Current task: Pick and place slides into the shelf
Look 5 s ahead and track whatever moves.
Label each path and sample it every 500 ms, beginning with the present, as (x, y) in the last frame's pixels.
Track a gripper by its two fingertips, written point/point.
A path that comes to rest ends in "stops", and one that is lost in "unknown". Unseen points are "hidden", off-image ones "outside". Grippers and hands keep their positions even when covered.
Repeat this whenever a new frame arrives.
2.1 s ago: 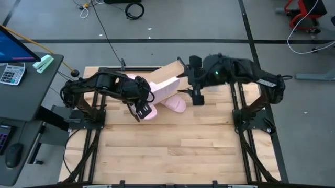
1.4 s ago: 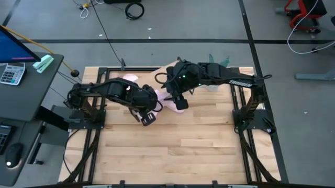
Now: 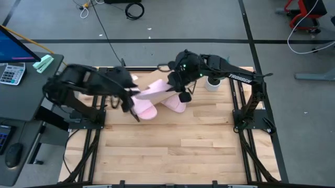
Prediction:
pink slide sandal: (154, 90) (144, 68) (136, 62) (140, 57) (147, 51) (155, 46) (156, 44) (154, 45) (151, 51) stops
robot's left gripper: (137, 86)/(139, 92) (114, 64)/(117, 70) (116, 62)/(120, 68) (129, 62)/(132, 66) (136, 61)/(140, 64) (130, 49)/(139, 55) (131, 37)/(141, 45) (130, 40)/(139, 50) (134, 41)/(143, 51) (136, 44)/(142, 50) (138, 46)/(139, 48)
robot's right gripper: (166, 90)/(165, 87) (155, 69)/(154, 66) (143, 64)/(142, 62) (151, 57)/(149, 54) (164, 49)/(162, 46) (165, 48)/(163, 45) (165, 47)/(163, 44) (163, 48)/(161, 45) (160, 54)/(158, 51) (159, 55)/(157, 53) (158, 56)/(155, 52)

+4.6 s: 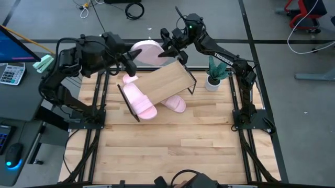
pink slide sandal: (150, 53) (150, 52) (149, 51) (143, 50) (133, 52) (140, 59) hidden hidden hidden (155, 93) (155, 93)
robot's left gripper: (137, 45)/(141, 49) (137, 45)/(139, 48) (133, 41)/(135, 43) (132, 45)/(134, 47) (134, 49)/(136, 51) (148, 62)/(149, 64) (153, 72)/(154, 74) (155, 81)/(156, 82) (160, 89)/(161, 90) (166, 96)/(167, 98) (164, 99)/(166, 101)
robot's right gripper: (159, 56)/(157, 53) (159, 57)/(155, 51) (160, 58)/(153, 49) (158, 51)/(153, 39) (169, 39)/(167, 28) (190, 46)/(192, 37) (203, 52)/(204, 42) (204, 58)/(205, 48) (204, 59)/(205, 50) (205, 62)/(205, 53) (206, 63)/(205, 55)

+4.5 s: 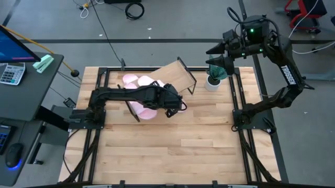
robot's left gripper: (166, 96)/(167, 98) (164, 99)/(166, 101) (164, 103)/(166, 106) (163, 101)/(166, 107) (162, 104)/(166, 112) (184, 100)/(189, 109) (213, 102)/(214, 110) (215, 102)/(215, 107) (194, 98)/(194, 98) (161, 92)/(161, 92) (143, 90)/(143, 90)
robot's right gripper: (205, 62)/(205, 53) (206, 63)/(205, 55) (206, 64)/(205, 56) (207, 67)/(206, 59) (208, 69)/(207, 60) (213, 73)/(213, 65) (223, 70)/(224, 64) (218, 90)/(218, 89) (217, 90)/(217, 90) (210, 93)/(210, 93) (203, 100)/(203, 100)

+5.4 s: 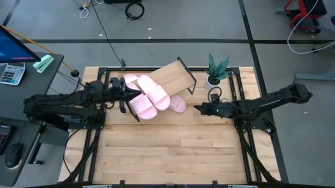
robot's left gripper: (142, 92)/(142, 93) (135, 94)/(135, 94) (131, 94)/(131, 94) stops
robot's right gripper: (194, 106)/(194, 106) (189, 108)/(189, 108) (186, 111)/(188, 112) (182, 106)/(186, 110) (182, 107)/(186, 111) (184, 107)/(188, 112) (184, 109)/(188, 113) (184, 108)/(188, 112) (182, 105)/(185, 110) stops

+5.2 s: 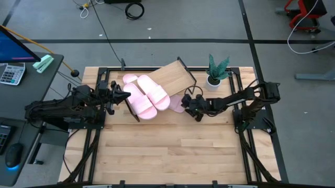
pink slide sandal: (169, 100) (170, 101) (176, 104) (201, 115) (202, 106) (194, 92) (190, 79) (189, 79) (187, 82) (182, 81) (171, 75)
robot's left gripper: (131, 94)/(131, 94) (131, 94)/(131, 94) (131, 94)/(131, 94) (131, 94)/(131, 94) (131, 94)/(131, 94) (131, 95)/(131, 96) (131, 96)/(131, 96) (131, 96)/(131, 96) (131, 96)/(131, 96) (131, 95)/(131, 96) (134, 86)/(134, 90)
robot's right gripper: (180, 105)/(184, 110) (173, 108)/(177, 111) (189, 113)/(190, 113) (214, 117)/(215, 117) (220, 102)/(221, 101) (208, 83)/(208, 82) (201, 70)/(201, 69) (201, 67)/(201, 66) (196, 74)/(196, 73) (198, 70)/(198, 68) (186, 62)/(186, 60)

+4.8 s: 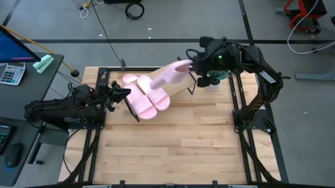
pink slide sandal: (172, 74) (169, 76) (168, 77) (166, 77) (165, 77) (164, 71) (161, 66) (158, 68) (150, 68) (151, 66) (155, 66)
robot's left gripper: (131, 90)/(131, 92) (142, 81)/(142, 87) (151, 81)/(154, 90) (153, 82)/(155, 90) (154, 84)/(155, 88) (154, 83)/(155, 85) (155, 76)/(156, 77) (158, 79)/(160, 78) (159, 83)/(159, 81) (160, 78)/(161, 77) (165, 79)/(165, 77)
robot's right gripper: (188, 63)/(188, 61) (185, 63)/(186, 62) (184, 65)/(184, 63) (182, 65)/(182, 64) (182, 66)/(182, 64) (182, 67)/(182, 61) (191, 57)/(194, 46) (204, 55)/(209, 46) (205, 67)/(209, 59) (198, 92)/(195, 85) (188, 98)/(185, 92)

